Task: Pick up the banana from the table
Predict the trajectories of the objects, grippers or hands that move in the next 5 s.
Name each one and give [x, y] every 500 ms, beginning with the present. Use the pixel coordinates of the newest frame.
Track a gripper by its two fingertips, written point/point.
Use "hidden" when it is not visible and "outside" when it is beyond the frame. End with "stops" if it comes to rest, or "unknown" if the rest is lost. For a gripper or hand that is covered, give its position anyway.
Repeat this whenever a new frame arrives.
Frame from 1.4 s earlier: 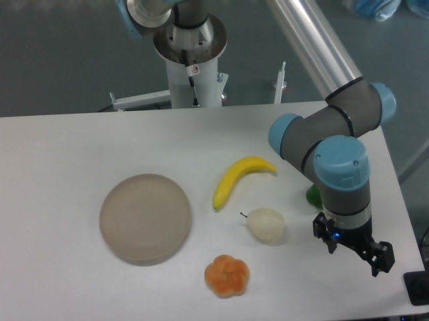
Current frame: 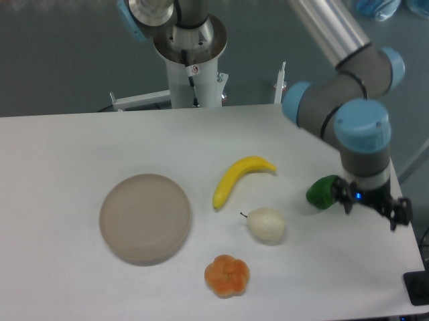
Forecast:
yellow banana: [239, 175] [239, 175] [239, 175] [239, 175] [239, 175] [239, 175] [239, 175] [237, 174] [261, 172] [303, 173] [325, 185]
gripper: [395, 229]/[352, 214] [353, 182]/[319, 163] [296, 169]/[266, 150] [264, 168]/[234, 152] [249, 174]/[221, 158] [243, 176]/[216, 159] [243, 179]/[217, 162] [237, 176]/[227, 169] [255, 175]/[245, 169] [304, 173]/[293, 168] [324, 188]/[312, 183]

